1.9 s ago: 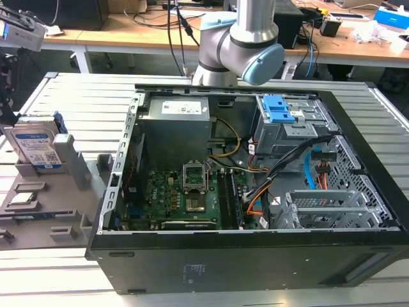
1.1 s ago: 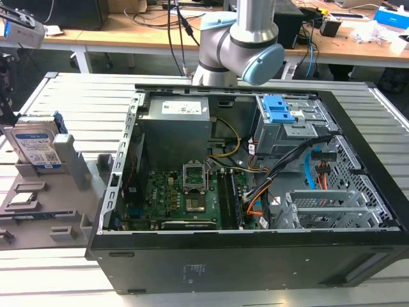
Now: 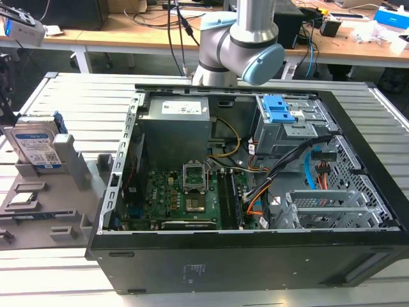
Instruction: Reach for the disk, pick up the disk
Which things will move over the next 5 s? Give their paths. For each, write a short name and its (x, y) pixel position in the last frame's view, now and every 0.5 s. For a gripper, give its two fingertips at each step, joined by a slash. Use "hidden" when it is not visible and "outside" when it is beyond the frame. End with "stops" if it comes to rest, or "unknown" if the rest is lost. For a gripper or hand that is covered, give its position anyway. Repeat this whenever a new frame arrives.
black robot gripper: (12, 125)/(15, 122) (12, 125)/(15, 122) (12, 125)/(15, 122) (12, 125)/(15, 122) (12, 125)/(15, 122) (8, 129)/(18, 117) (3, 134)/(20, 111) (4, 132)/(22, 108) (5, 129)/(24, 106) (8, 124)/(26, 102) (6, 126)/(24, 104)

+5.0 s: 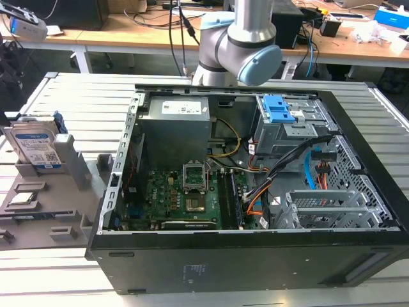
black robot gripper: (6, 126)/(24, 104) (7, 127)/(24, 105) (9, 129)/(25, 107) (11, 132)/(27, 110) (12, 136)/(28, 114) (14, 139)/(30, 118) (16, 141)/(31, 119) (18, 143)/(33, 121) (21, 141)/(30, 125) (22, 139)/(27, 127) (22, 139)/(27, 127)

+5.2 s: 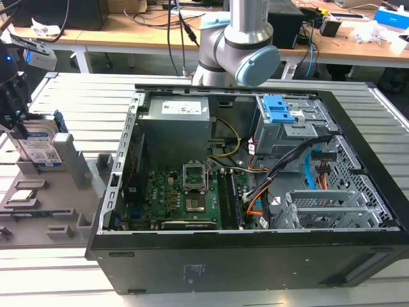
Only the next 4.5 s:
hard disk drive: (38, 143) (37, 143) (37, 142) (36, 140) (36, 138) (35, 136) (34, 133) (33, 130) (32, 128) (32, 124)
black robot gripper: (22, 139)/(27, 127) (22, 138)/(27, 127) (22, 138)/(27, 126) (20, 135)/(26, 124) (19, 133)/(24, 122) (18, 131)/(23, 120) (16, 128)/(21, 116) (15, 125)/(20, 114) (13, 123)/(18, 111) (11, 118)/(16, 107)

